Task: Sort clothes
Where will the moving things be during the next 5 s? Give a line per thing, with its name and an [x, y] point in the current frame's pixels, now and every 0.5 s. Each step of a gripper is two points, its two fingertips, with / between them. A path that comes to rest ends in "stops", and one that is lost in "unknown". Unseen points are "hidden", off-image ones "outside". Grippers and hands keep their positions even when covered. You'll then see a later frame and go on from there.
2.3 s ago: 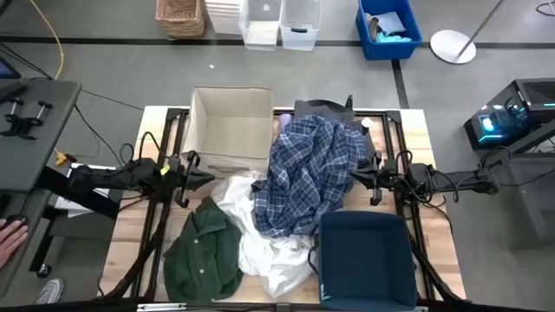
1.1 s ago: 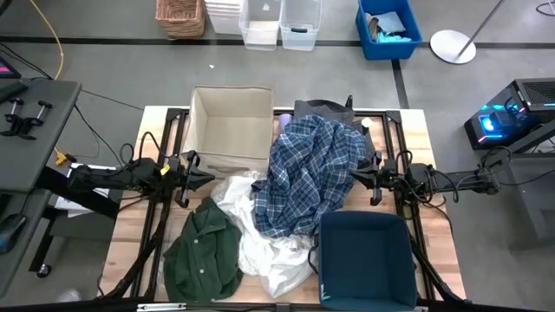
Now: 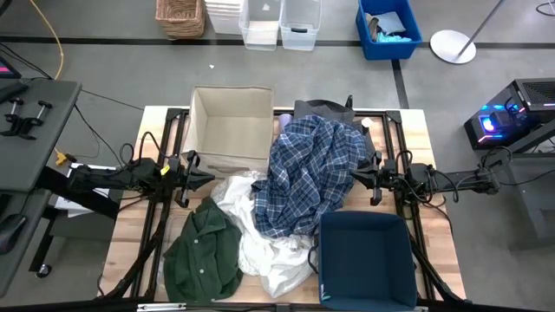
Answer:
blue plaid shirt: [308, 176] [308, 176] [308, 176] [308, 176] [308, 176] [307, 176] [304, 177] [323, 191] [347, 214] [332, 241] [335, 244]
right gripper: [349, 172]/[349, 174] [349, 172]/[349, 174] [355, 167]/[355, 170] [370, 146]/[368, 152] [334, 141]/[331, 159] [311, 153]/[310, 165] [305, 151]/[305, 156] [347, 159]/[348, 163] [400, 193]/[401, 196] [375, 251]/[378, 253] [353, 265]/[365, 273]

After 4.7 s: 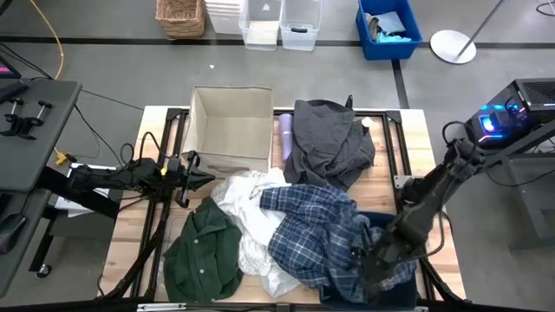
right gripper: [361, 265]/[364, 267] [349, 265]/[366, 277] [326, 201]/[336, 224] [308, 172]/[310, 194] [305, 192]/[307, 201] [314, 213]/[315, 216] [343, 267]/[346, 270] [337, 274]/[343, 279] [338, 260]/[355, 275] [327, 227]/[340, 244] [316, 194]/[326, 214]

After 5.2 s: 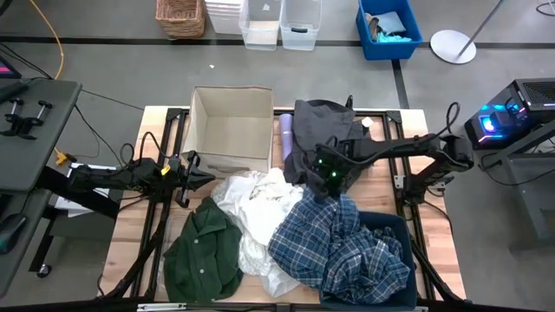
blue plaid shirt: [337, 249] [337, 250] [341, 251] stops
right gripper: [312, 180]/[321, 202] [308, 192]/[312, 200] [358, 232]/[359, 236] [386, 268]/[387, 271] [370, 263]/[374, 271] [350, 243]/[358, 258] [323, 208]/[333, 228] [306, 192]/[314, 211] [309, 203]/[312, 212] [310, 205]/[313, 210] [321, 213]/[323, 216]

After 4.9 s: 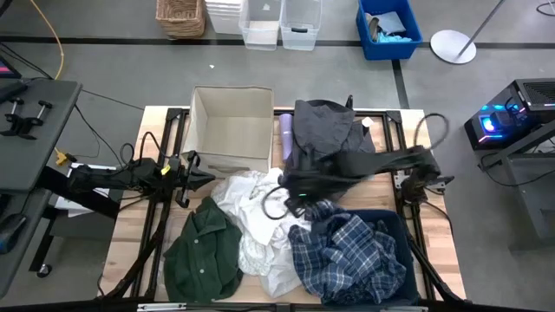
blue plaid shirt: [345, 256] [344, 258] [346, 260] [346, 260] [346, 261] [347, 262] [347, 262] [348, 262] [348, 262] [352, 263] [355, 261]
right gripper: [311, 205]/[313, 208] [347, 252]/[349, 255] [348, 270]/[351, 272] [345, 265]/[352, 271] [350, 259]/[364, 271] [314, 239]/[324, 257] [304, 236]/[313, 257] [309, 244]/[317, 262] [313, 258]/[315, 262] [320, 270]/[323, 274] [338, 271]/[340, 274]

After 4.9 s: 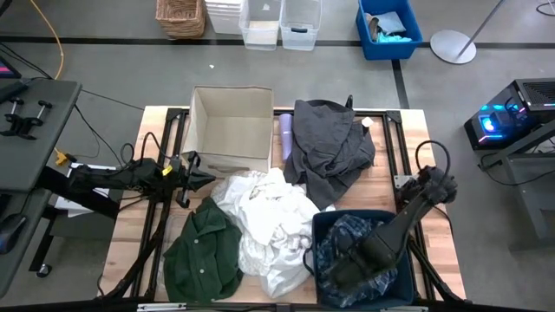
dark gray garment: [329, 148] [329, 148] [329, 148] [329, 148] [329, 149] [329, 151] [329, 154] [331, 155] [348, 122] [374, 130] [403, 149]
right gripper: [338, 274]/[341, 276] [336, 258]/[339, 262] [349, 260]/[361, 275] [348, 239]/[361, 254] [320, 166]/[326, 187] [322, 156]/[326, 171] [323, 147]/[325, 155] [326, 127]/[327, 130] [391, 106]/[391, 109] [425, 116]/[425, 120] [452, 135]/[452, 138]

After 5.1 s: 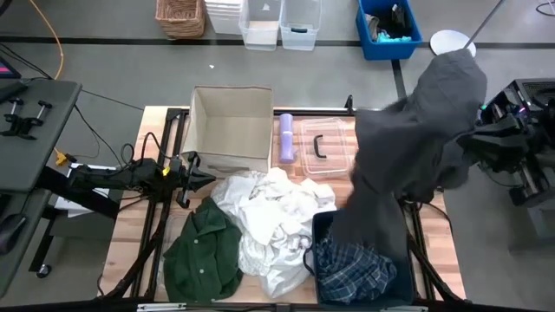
dark gray garment: [408, 153] [401, 170] [400, 181] [408, 222] [408, 240] [357, 241] [342, 251] stops
right gripper: [457, 139]/[457, 142] [461, 159]/[461, 163] [462, 162]/[462, 166] [477, 226]/[477, 230] [478, 246]/[478, 250] [408, 238]/[409, 242] [368, 260]/[369, 263] [353, 254]/[355, 258] [338, 249]/[341, 252] [329, 243]/[334, 250] [329, 237]/[340, 252]

